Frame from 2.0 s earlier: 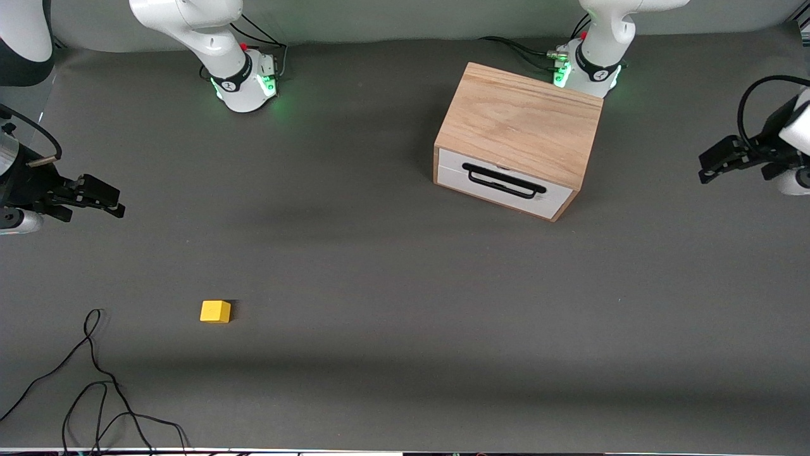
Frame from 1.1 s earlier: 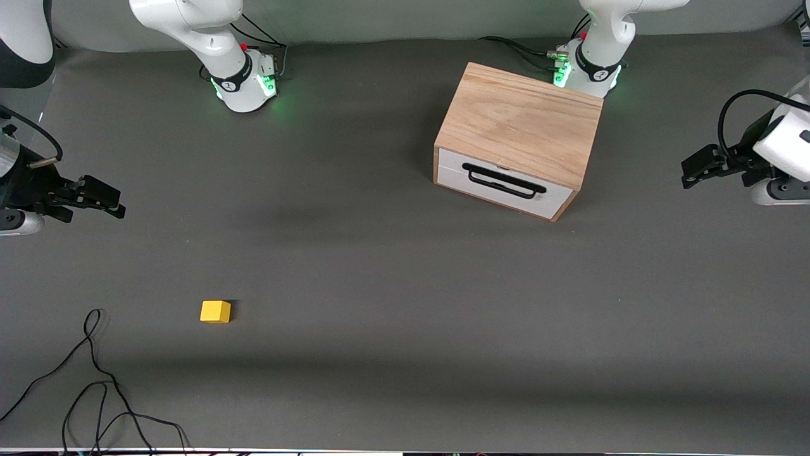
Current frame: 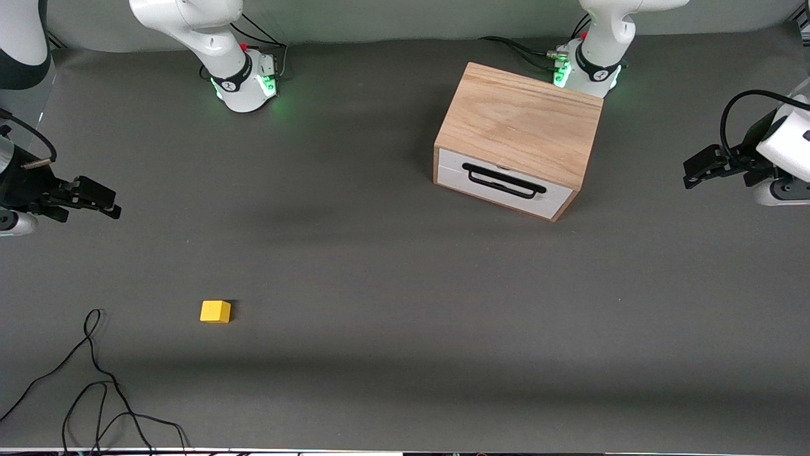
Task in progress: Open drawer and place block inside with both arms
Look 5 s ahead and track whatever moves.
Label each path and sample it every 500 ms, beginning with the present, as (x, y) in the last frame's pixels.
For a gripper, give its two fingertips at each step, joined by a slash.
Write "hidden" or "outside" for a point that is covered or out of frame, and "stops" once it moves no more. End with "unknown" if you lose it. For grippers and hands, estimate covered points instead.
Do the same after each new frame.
robot's left gripper: (689, 183)/(745, 181) (691, 184)/(747, 181) (691, 184)/(747, 181) (685, 183)/(740, 182) (649, 184)/(701, 177) (584, 200)/(622, 173) (521, 209)/(546, 177) (491, 217)/(509, 184) stops
robot's right gripper: (68, 217)/(116, 214) (55, 217)/(105, 215) stops

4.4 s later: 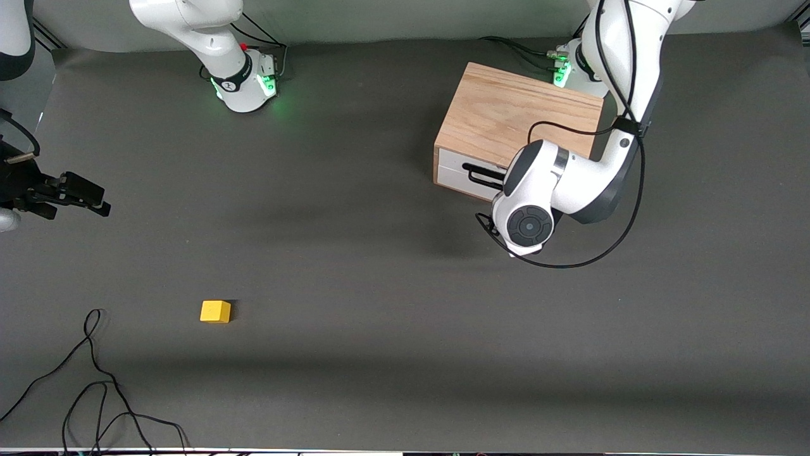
yellow block: (215, 312) (215, 312) (215, 312) (215, 312) (215, 312) (215, 312) (215, 312) (219, 309) (295, 266) (371, 222) (406, 206)
white-fronted drawer with black handle: (504, 180) (504, 180) (502, 182) (500, 190) (497, 196) (497, 199) stops
robot's left gripper: (494, 216)/(511, 184) (494, 219)/(511, 187) (492, 224)/(509, 193) (487, 246)/(504, 214) (482, 260)/(500, 229) (480, 274)/(499, 242) (524, 232)/(552, 196) (642, 180)/(691, 159) (688, 204)/(740, 193) (675, 188)/(727, 182) (668, 181)/(720, 177)
robot's right gripper: (56, 214)/(106, 212) (56, 214)/(106, 212) (68, 221)/(116, 219) (91, 239)/(136, 236) (126, 267)/(167, 266) (163, 297)/(200, 296) (195, 312)/(229, 310) (203, 314)/(228, 312) (218, 308)/(240, 309) (351, 221)/(377, 222) (439, 192)/(463, 194)

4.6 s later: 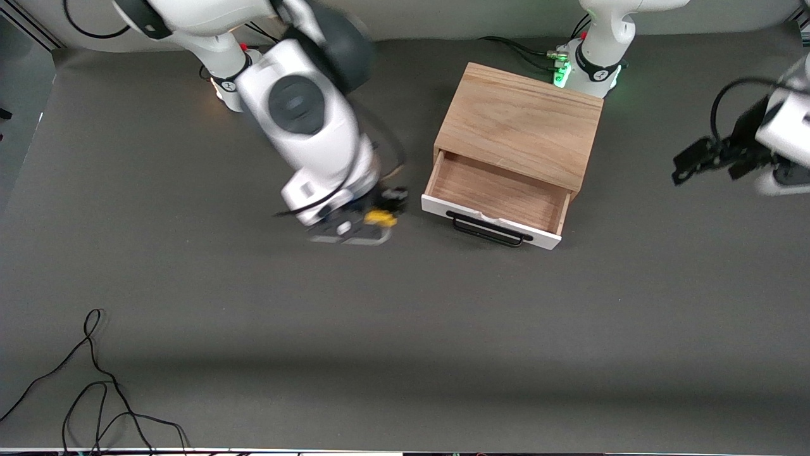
yellow block: (380, 217) (409, 205) (439, 193) (465, 183) (467, 186) hidden hidden hidden (468, 191) stops
robot's right gripper: (366, 213)/(392, 215) (442, 192)/(466, 194) (454, 188)/(476, 193) (454, 187)/(474, 192) (455, 190)/(475, 195) (454, 194)/(479, 200) (449, 188)/(486, 196) (368, 202)/(412, 214) (176, 238)/(218, 248) (90, 210)/(133, 219) (108, 207)/(152, 210)

